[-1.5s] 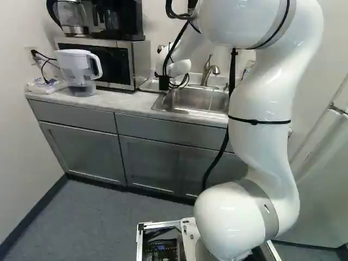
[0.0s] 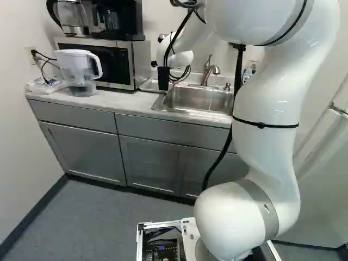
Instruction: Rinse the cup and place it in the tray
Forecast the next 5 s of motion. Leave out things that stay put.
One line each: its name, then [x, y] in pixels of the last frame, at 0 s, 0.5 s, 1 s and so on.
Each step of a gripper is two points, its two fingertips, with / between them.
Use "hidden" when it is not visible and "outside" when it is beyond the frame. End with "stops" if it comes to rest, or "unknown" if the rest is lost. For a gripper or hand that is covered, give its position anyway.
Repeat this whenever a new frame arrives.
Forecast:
black robot gripper: [153, 64]/[173, 66] [156, 58]/[177, 60] [159, 53]/[181, 54] [167, 48]/[190, 50] [176, 44]/[199, 46] [183, 44]/[206, 46] [188, 43]/[211, 45] [192, 42]/[214, 45] [191, 45]/[213, 47] [190, 47]/[213, 50] [190, 48]/[213, 51]

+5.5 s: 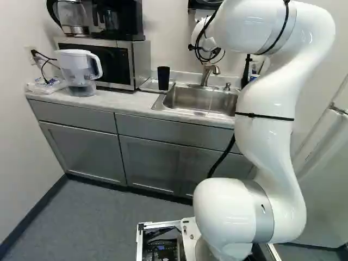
black robot gripper: [190, 49]/[213, 52] [190, 51]/[214, 54] [190, 53]/[215, 56] [190, 51]/[215, 54] [187, 54]/[213, 57] [184, 57]/[211, 60] [184, 67]/[213, 69] [188, 72]/[219, 74] [193, 74]/[225, 74] stops

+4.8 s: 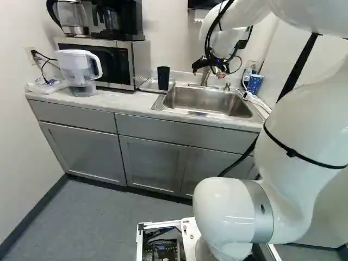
black robot gripper: [195, 74]/[227, 74] [195, 74]/[227, 74] [195, 74]/[227, 74] [195, 74]/[227, 74] [195, 74]/[227, 74] [195, 74]/[227, 75] [194, 74]/[227, 75] [194, 74]/[227, 75] [192, 78]/[225, 79] [190, 81]/[222, 83] [187, 89]/[219, 91]

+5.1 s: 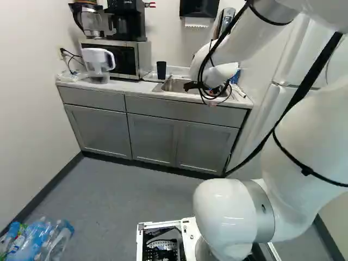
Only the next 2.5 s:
black robot gripper: [186, 90]/[218, 92] [182, 99]/[214, 102] [179, 110]/[212, 113] [177, 116]/[211, 120] [177, 121]/[211, 125] [177, 122]/[211, 126]

